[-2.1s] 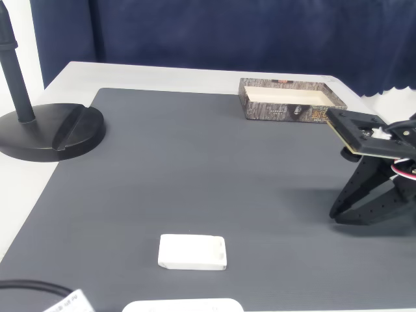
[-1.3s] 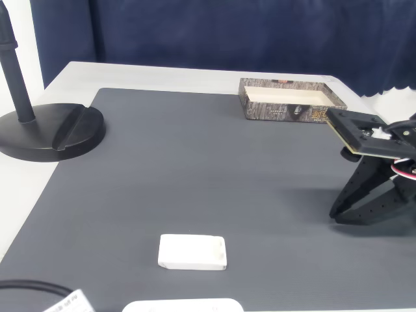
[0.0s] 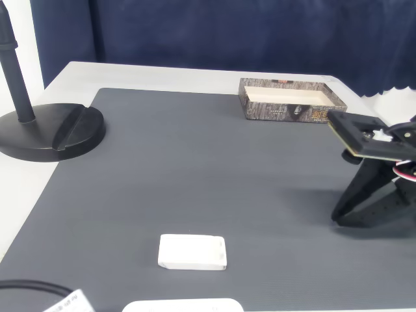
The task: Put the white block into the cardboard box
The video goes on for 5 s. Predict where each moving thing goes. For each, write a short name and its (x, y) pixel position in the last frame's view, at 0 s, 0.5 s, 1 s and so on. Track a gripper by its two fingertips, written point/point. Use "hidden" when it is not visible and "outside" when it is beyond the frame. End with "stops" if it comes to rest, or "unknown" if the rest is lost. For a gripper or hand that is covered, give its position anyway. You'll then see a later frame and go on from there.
black robot gripper: (339, 223)/(333, 218) (341, 220)/(336, 214) (321, 212)/(315, 207) (294, 203)/(289, 198) (266, 215)/(262, 209) (239, 226)/(235, 220) (226, 235)/(222, 227) (216, 240)/(212, 231) (221, 234)/(215, 226) (226, 229)/(219, 221) (226, 236)/(218, 217)

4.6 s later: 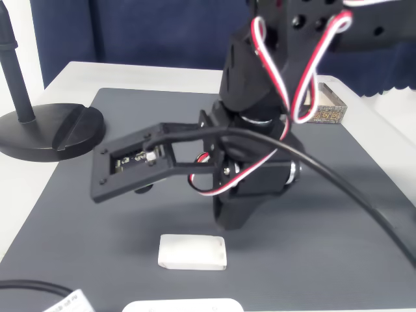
black robot gripper: (228, 228)/(220, 220) (226, 238)/(218, 216) (224, 248)/(216, 212) (217, 255)/(210, 212) (207, 260)/(201, 214) (197, 265)/(191, 216) (195, 266)/(189, 217) (198, 265)/(193, 218) (196, 268)/(192, 222) (193, 272)/(189, 226) (192, 275)/(188, 230)

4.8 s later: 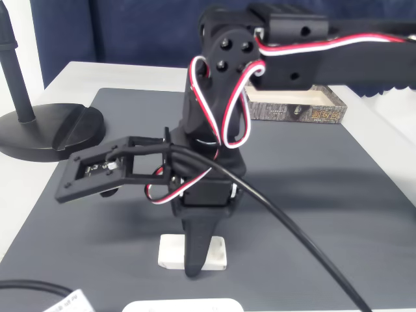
white block: (192, 252) (192, 252) (192, 252) (194, 252) (196, 251) (201, 245) (211, 232) (222, 214) (233, 178) (247, 143) (265, 107)
black robot gripper: (192, 274)/(188, 229) (191, 277)/(188, 231) (191, 279)/(188, 233) (194, 276)/(191, 235) (197, 272)/(194, 237) (204, 263)/(200, 233) (214, 248)/(210, 220) (224, 229)/(220, 202) (234, 191)/(231, 168) (248, 153)/(246, 134) (263, 115)/(262, 99)

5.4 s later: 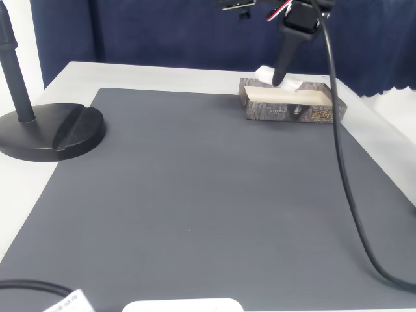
white block: (278, 79) (284, 77) (290, 75) (294, 74) (294, 77) (294, 77) (292, 85) (289, 94) (287, 98) (285, 100) (283, 101)
black robot gripper: (276, 85)/(275, 71) (281, 83)/(281, 69) (287, 81)/(286, 68) (292, 79)/(291, 68) (294, 83)/(294, 71) (298, 84)/(292, 70) (295, 92)/(289, 78) (292, 100)/(287, 86) (291, 103)/(285, 89) (290, 105)/(282, 90) (290, 106)/(280, 90)

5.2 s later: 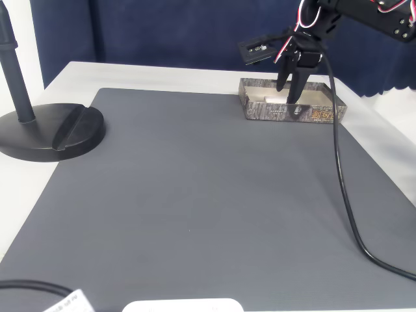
black robot gripper: (289, 107)/(279, 90) (292, 82)/(285, 60) (288, 99)/(283, 86) (283, 117)/(280, 112) (320, 173)/(315, 167) (350, 219)/(343, 214) (352, 228)/(346, 223) (352, 231)/(346, 226) (347, 226)/(341, 221) (342, 222)/(337, 217) (341, 221)/(336, 216)

